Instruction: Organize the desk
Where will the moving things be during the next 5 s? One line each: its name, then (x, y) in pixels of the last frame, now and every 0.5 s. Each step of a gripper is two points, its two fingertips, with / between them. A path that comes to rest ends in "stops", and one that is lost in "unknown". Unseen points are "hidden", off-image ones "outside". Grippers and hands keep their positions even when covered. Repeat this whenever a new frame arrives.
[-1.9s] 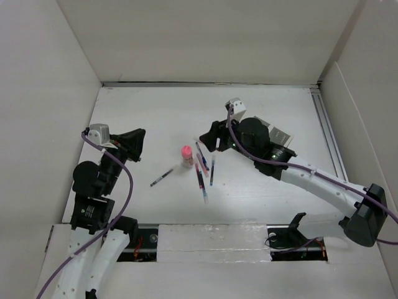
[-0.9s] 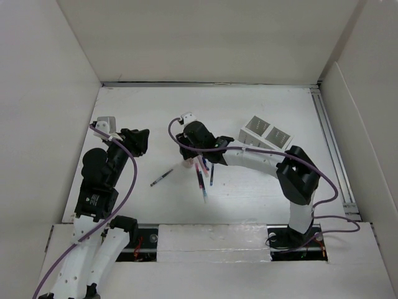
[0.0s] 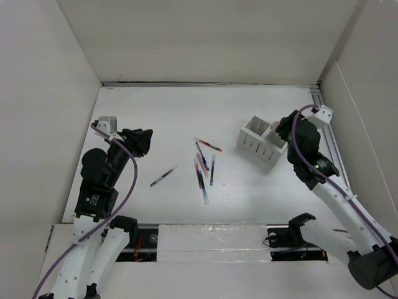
pink-capped jar: (279, 126) (278, 135) (278, 138) (279, 140) hidden (279, 140) hidden (279, 140) hidden hidden hidden
orange pen: (208, 145) (208, 145) (208, 145) (208, 145) (208, 145) (208, 145) (208, 145) (208, 144) (211, 144) (239, 120) (258, 118)
robot's right gripper: (283, 118)/(293, 123) (281, 125)/(291, 130) (280, 124)/(290, 128) (281, 125)/(291, 130) (270, 121)/(271, 121) (211, 143)/(214, 143) (201, 141)/(208, 138) (197, 139)/(203, 136) (204, 133)/(204, 133) (230, 107)/(230, 107) (273, 95)/(273, 95)

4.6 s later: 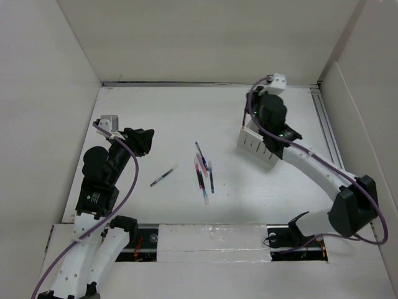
orange pen: (245, 114) (260, 119) hidden hidden (256, 128) (256, 128) (256, 128) (256, 128) (256, 128) hidden hidden
navy pen with clear cap: (211, 178) (211, 178) (211, 178) (211, 178) (211, 178) (213, 175) (218, 168) (239, 143) (265, 116) hidden hidden
robot's right gripper: (248, 94)/(248, 94) (272, 97)/(272, 97) (257, 107)/(267, 111) (229, 139)/(229, 139) (209, 169)/(216, 168) (210, 164)/(212, 164) (213, 162)/(213, 162) (242, 117)/(242, 117) (272, 103)/(272, 103) (260, 107)/(266, 110) (213, 120)/(214, 120)

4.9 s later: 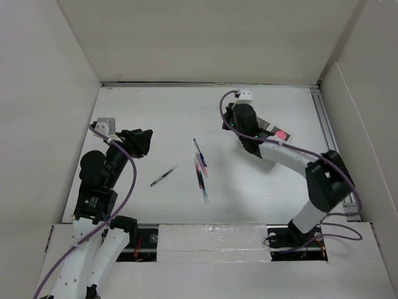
blue ballpoint pen: (200, 153) (200, 153) (199, 153) (199, 153) (198, 154) (214, 143) (239, 125) (257, 122) hidden hidden (257, 126)
pastel pink pen: (202, 165) (202, 165) (202, 165) (202, 165) (197, 166) (191, 169) stops
red pen: (198, 174) (198, 174) (198, 174) (198, 174) (194, 176) (189, 178) stops
robot's right gripper: (222, 116)/(222, 116) (196, 141)/(204, 139) (195, 142)/(200, 141) (193, 137)/(198, 136) (191, 142)/(193, 142) (207, 138)/(207, 138) (270, 84)/(270, 84) (271, 96)/(271, 96) (254, 104)/(259, 106) (192, 148)/(197, 146) (184, 161)/(188, 159)

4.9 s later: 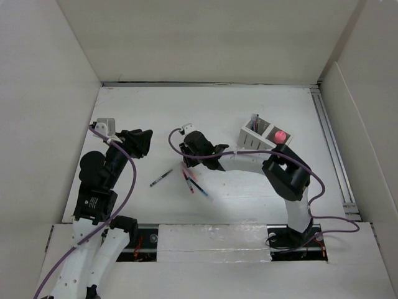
pastel pink pen: (189, 171) (188, 169) (188, 169) (201, 158) (268, 108) hidden hidden (260, 128) stops
teal pen with clear cap: (200, 189) (200, 189) (200, 189) (200, 189) (200, 189) (200, 189) (200, 189) (200, 189) (201, 189) (213, 166) (244, 135)
robot's right gripper: (184, 160)/(188, 158) (181, 163)/(185, 161) (182, 161)/(185, 159) (198, 145)/(198, 145) (276, 89)/(276, 89) (267, 110)/(269, 111) (240, 115)/(240, 115) (196, 180)/(201, 177) (192, 184)/(196, 181) (202, 168)/(202, 168) (274, 95)/(274, 95)

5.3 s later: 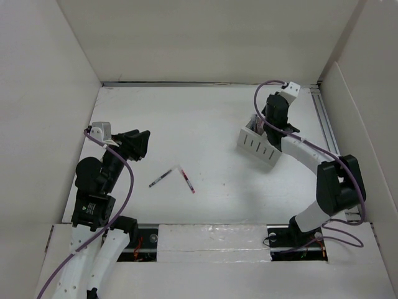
teal pen with clear cap: (263, 119) hidden hidden (257, 126) (257, 126) (257, 126) hidden hidden hidden (254, 128) (254, 128)
red pen: (187, 179) (187, 179) (187, 179) (187, 179) (204, 160) (220, 143) hidden hidden hidden (261, 128) (261, 128)
robot's right gripper: (273, 102)/(273, 102) (259, 112)/(265, 114) (193, 149)/(197, 148) (177, 167)/(184, 164) (183, 168)/(183, 168) (241, 109)/(241, 109) (273, 104)/(273, 104) (259, 113)/(266, 116) (192, 140)/(193, 140) (170, 173)/(180, 169) (164, 170)/(173, 166)

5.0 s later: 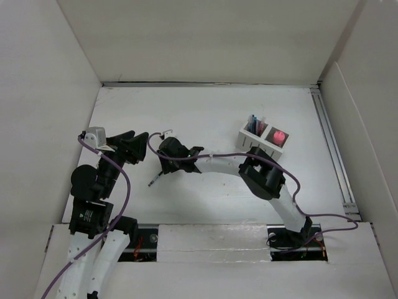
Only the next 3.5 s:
black pen: (159, 174) (169, 172) (180, 169) (188, 166) (200, 159) (217, 149) hidden hidden
robot's right gripper: (163, 168)/(172, 165) (165, 164)/(175, 160) (175, 158)/(175, 158) (183, 163)/(189, 160) (187, 151)/(187, 151) (253, 96)/(253, 96) (267, 104)/(267, 104) (258, 111)/(272, 115)

